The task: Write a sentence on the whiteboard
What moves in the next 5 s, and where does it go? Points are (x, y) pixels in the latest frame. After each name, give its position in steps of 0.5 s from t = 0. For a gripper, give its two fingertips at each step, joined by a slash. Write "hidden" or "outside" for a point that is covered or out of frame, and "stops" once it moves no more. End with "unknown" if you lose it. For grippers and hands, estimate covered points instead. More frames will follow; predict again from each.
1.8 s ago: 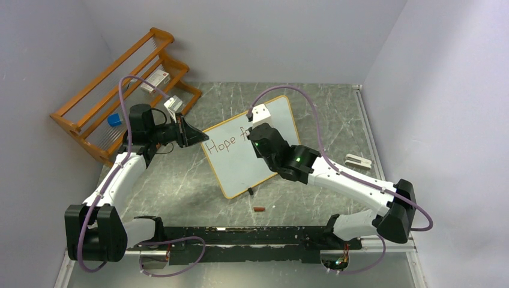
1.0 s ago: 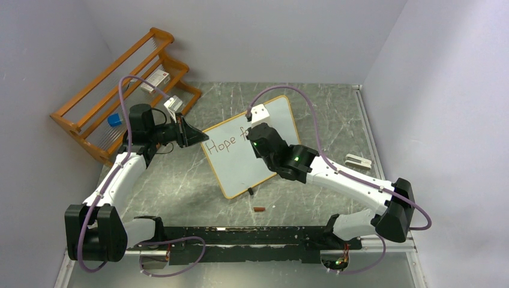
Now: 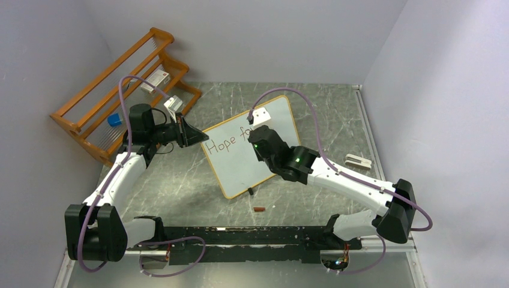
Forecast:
white marker pen: hidden hidden (252, 133) (252, 132) (254, 130) (258, 128) (266, 126) (270, 124) (266, 123) stops
robot's right gripper: (259, 142)/(261, 141) (259, 142)/(261, 141) (258, 140)/(260, 139) (258, 138)/(260, 137) (260, 135)/(262, 135) (261, 134)/(263, 133) (268, 133)/(270, 132) (271, 130)/(273, 129) (267, 129)/(269, 129) stops

